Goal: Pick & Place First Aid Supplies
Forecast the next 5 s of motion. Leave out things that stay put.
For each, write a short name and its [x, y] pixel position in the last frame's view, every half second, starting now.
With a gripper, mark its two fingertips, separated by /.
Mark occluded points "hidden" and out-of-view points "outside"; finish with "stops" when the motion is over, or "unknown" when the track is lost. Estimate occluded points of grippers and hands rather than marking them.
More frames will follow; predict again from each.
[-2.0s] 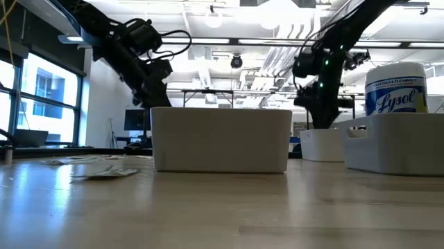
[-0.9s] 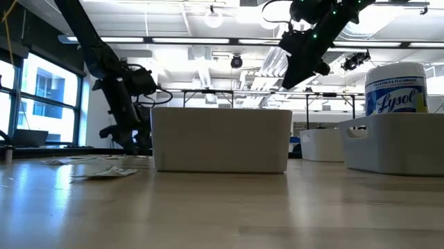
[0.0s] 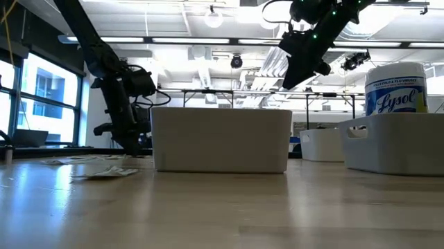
small white packet: [142, 157] [142, 157] [142, 157] [142, 157] [142, 157] [142, 157] [142, 157] [144, 154] hidden [204, 93] hidden
robot's left gripper: [134, 153]/[134, 153] [147, 139]/[147, 139] [136, 144]/[144, 143] [136, 155]/[143, 154] [139, 155]/[145, 154] [140, 161]/[146, 161] [142, 160]/[143, 161] [159, 129]/[159, 129] [183, 102]/[183, 102] [198, 87]/[198, 87] [210, 73]/[210, 73]
robot's right gripper: [283, 87]/[286, 88] [284, 87]/[287, 88] [284, 87]/[287, 88] [284, 87]/[287, 88] [281, 85]/[284, 86] [281, 85]/[284, 86] [280, 85]/[283, 86] [280, 85]/[283, 86] [257, 90]/[258, 91] [240, 98]/[240, 97] [257, 92]/[258, 91]

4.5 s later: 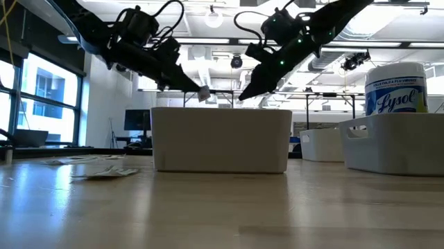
robot's left gripper: [198, 87]/[198, 87] [210, 73]/[210, 73] [211, 99]/[211, 99] [204, 94]/[204, 93] [168, 118]/[168, 117] [165, 130]/[163, 130] [164, 155]/[163, 155] [142, 154]/[142, 156] [168, 144]/[169, 144] [166, 153]/[168, 154] [160, 154]/[162, 156]
robot's right gripper: [240, 98]/[240, 97] [257, 92]/[258, 91] [258, 83]/[259, 84] [257, 82]/[258, 82] [255, 79]/[256, 80] [251, 76]/[252, 77] [249, 74]/[250, 75] stops

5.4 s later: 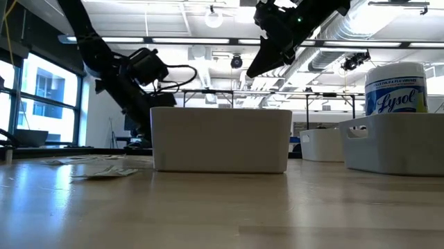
square white wipe packet: hidden hidden hidden hidden [212, 103] [215, 95] [217, 93] hidden hidden hidden hidden
robot's left gripper: [171, 148]/[174, 148] [169, 162]/[173, 162] [172, 157]/[172, 157] [179, 132]/[179, 132] [202, 99]/[202, 99] [207, 88]/[207, 88] [210, 85]/[210, 85] [193, 81]/[196, 82] [184, 88]/[189, 88] [166, 111]/[171, 111] [138, 133]/[147, 133]
robot's right gripper: [247, 75]/[249, 76] [247, 75]/[249, 76] [247, 74]/[249, 76] [247, 74]/[248, 75] [227, 93]/[232, 97] [218, 84]/[225, 92] [219, 86]/[220, 86] [254, 87]/[254, 87] [321, 112]/[321, 112] [316, 137]/[318, 136] [310, 120]/[315, 119]

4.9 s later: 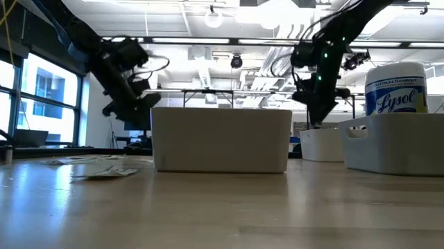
square white wipe packet: [114, 157] [114, 157] [114, 157] [114, 157] [114, 157] [114, 155] [136, 139] [174, 115] [196, 93] [205, 81] [209, 73]
robot's left gripper: [143, 127]/[151, 126] [128, 144]/[137, 146] [122, 148]/[132, 150] [120, 150]/[129, 152] [120, 150]/[126, 152] [122, 151]/[122, 151] [145, 140]/[145, 140] [174, 113]/[174, 113] [199, 73]/[199, 73] [203, 63]/[203, 63] [204, 58]/[204, 58]
robot's right gripper: [314, 125]/[319, 123] [299, 111]/[304, 111] [298, 111]/[303, 110] [297, 111]/[302, 110] [297, 111]/[302, 110] [297, 111]/[302, 110] [297, 111]/[302, 110] [275, 95]/[280, 95] [231, 71]/[231, 72] [213, 70]/[213, 69] [211, 71]/[211, 71]

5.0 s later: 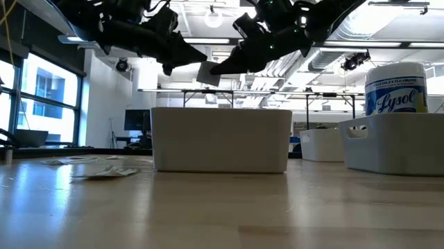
square white wipe packet: [209, 73] [230, 90] [312, 123] hidden hidden hidden hidden hidden hidden hidden hidden
robot's left gripper: [204, 58]/[204, 58] [190, 76]/[192, 74] [170, 108]/[172, 108] [166, 114]/[168, 114] [160, 127]/[162, 128] [149, 142]/[153, 142] [144, 151]/[147, 151] [140, 163]/[141, 164] [146, 151]/[146, 151] [187, 106]/[187, 106] [206, 109]/[206, 109]
robot's right gripper: [211, 71]/[211, 71] [229, 87]/[229, 87] [311, 121]/[311, 121] [322, 140]/[324, 140] [310, 121]/[316, 119] [293, 100]/[299, 99] [287, 97]/[293, 95] stops

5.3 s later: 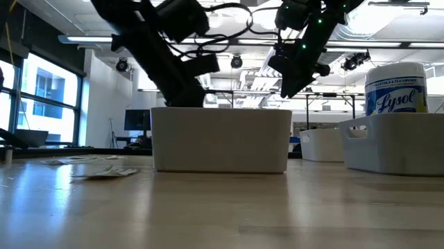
robot's left gripper: [208, 126]/[208, 126] [216, 128]/[216, 129] [220, 106]/[220, 111] [221, 126]/[218, 130] [212, 133]/[210, 136] [211, 135]/[209, 134] [221, 126]/[220, 125] [162, 94]/[160, 91] [104, 138]/[108, 136] [93, 156]/[96, 155] [93, 157]/[95, 157]

